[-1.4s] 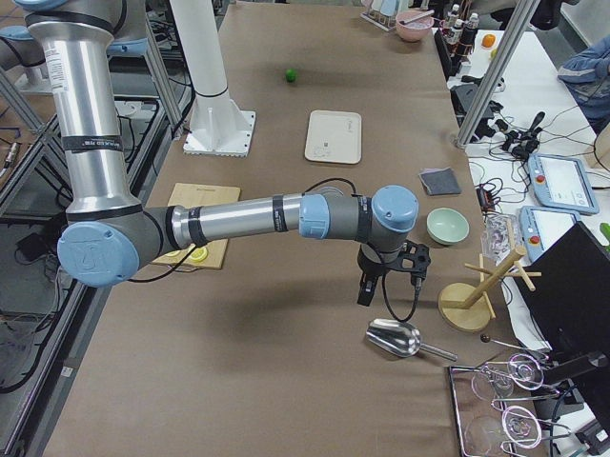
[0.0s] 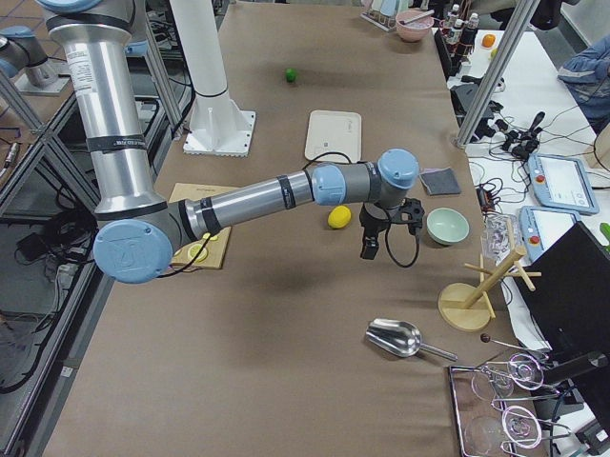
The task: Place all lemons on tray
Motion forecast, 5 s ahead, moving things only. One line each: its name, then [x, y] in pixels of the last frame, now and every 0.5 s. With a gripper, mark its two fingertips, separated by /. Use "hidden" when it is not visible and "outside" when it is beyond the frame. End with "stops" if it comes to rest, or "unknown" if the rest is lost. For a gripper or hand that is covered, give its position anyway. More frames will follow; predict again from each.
robot's left gripper: outside outside [355, 9]/[353, 17] [353, 35]/[346, 43] [339, 51]/[327, 57] [319, 60]/[305, 64] [311, 59]/[296, 63] [309, 60]/[293, 63] [303, 66]/[287, 67] [300, 71]/[284, 72] [300, 73]/[284, 74]
robot's right gripper: [364, 228]/[364, 256] [365, 204]/[367, 229] [356, 192]/[358, 215] [351, 192]/[358, 215] [348, 196]/[360, 217] [342, 199]/[356, 218] [338, 200]/[353, 218] [337, 204]/[352, 222] [335, 205]/[350, 222] [334, 208]/[350, 225] [337, 212]/[349, 225]

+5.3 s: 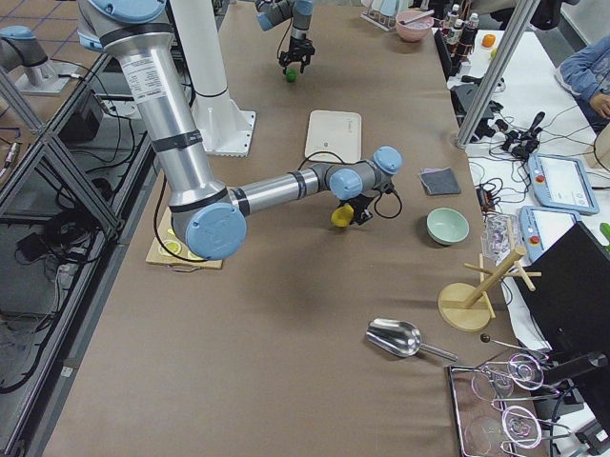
yellow lemon: [342, 215] [348, 193] [353, 171] [349, 161] [345, 151] [340, 142] [339, 145] [337, 148] hidden hidden hidden
green lime: [291, 75] [292, 72] [293, 69] [303, 79] [313, 89] [323, 99] [330, 109] [335, 117] stops
robot's left gripper: [300, 73]/[284, 74] [297, 75]/[286, 76] [296, 70]/[288, 70] [304, 72]/[297, 73] [315, 86]/[310, 89] [324, 99]/[320, 103] [332, 110]/[329, 114] [339, 112]/[336, 117] [348, 96]/[346, 104] [356, 53]/[356, 65] [359, 20]/[360, 34]
robot's right gripper: [340, 209]/[351, 223] [348, 187]/[352, 204] [357, 164]/[360, 180] [353, 149]/[357, 164] [343, 140]/[347, 155] [340, 136]/[342, 151] [336, 136]/[338, 151] [339, 137]/[342, 153] [344, 134]/[349, 154] [361, 141]/[366, 163] [360, 159]/[363, 182]

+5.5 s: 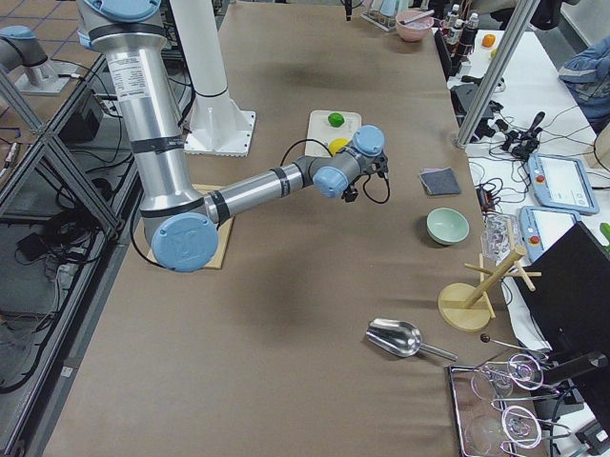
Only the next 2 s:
robot's left gripper: [347, 10]/[348, 20] outside/[343, 6] outside/[341, 1] outside outside
robot's right gripper: [338, 173]/[344, 197] [344, 214]/[348, 239] [348, 250]/[349, 278] [350, 264]/[348, 296] [351, 270]/[348, 302]

